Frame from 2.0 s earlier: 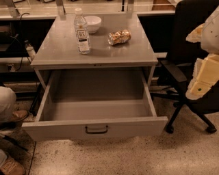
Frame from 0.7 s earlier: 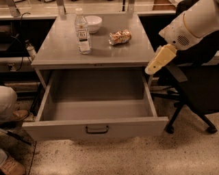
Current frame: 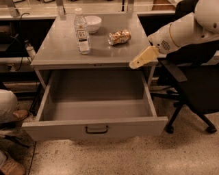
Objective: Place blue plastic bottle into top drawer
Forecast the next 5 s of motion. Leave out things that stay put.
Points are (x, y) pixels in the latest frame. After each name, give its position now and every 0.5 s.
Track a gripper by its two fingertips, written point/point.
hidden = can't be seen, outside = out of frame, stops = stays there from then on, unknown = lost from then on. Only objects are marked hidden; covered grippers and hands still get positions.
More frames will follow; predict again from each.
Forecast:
clear plastic bottle with white cap: (82, 32) (82, 32) (82, 32) (82, 32) (82, 32) (82, 32) (82, 32) (82, 32) (82, 32) (88, 31) (100, 34)
robot gripper with yellow fingers: (132, 65)/(149, 37) (122, 58)/(139, 30) (112, 51)/(130, 23) (101, 45)/(120, 17) (91, 41)/(108, 13) (84, 39)/(100, 11) (79, 37)/(94, 10) (77, 34)/(87, 15) (77, 31)/(80, 22) (83, 30)/(87, 21) (95, 33)/(99, 23)

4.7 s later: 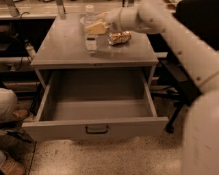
clear plastic bottle with white cap: (91, 30) (105, 35) (111, 42) (114, 50) (116, 67) (117, 80) (117, 80) (107, 90) (100, 96) (94, 101) (88, 105)
robot gripper with yellow fingers: (86, 30)/(89, 20) (99, 35)/(103, 25) (106, 40)/(109, 31) (109, 49)/(111, 39) (110, 67)/(111, 56) (110, 81)/(111, 70) (110, 81)/(111, 70) (101, 93)/(101, 82) (94, 100)/(94, 90) (88, 105)/(89, 95) (82, 110)/(83, 99)

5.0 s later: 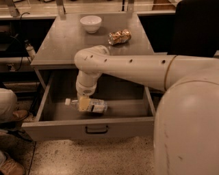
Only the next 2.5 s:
clear plastic bottle with white cap: (88, 105) (88, 105) (88, 106) (86, 106) (84, 107) (82, 108)
robot gripper with yellow fingers: (82, 110)/(83, 99) (82, 110)/(83, 100) (82, 111)/(83, 100) (81, 112)/(83, 100) (81, 114)/(83, 97) (81, 116)/(83, 95)

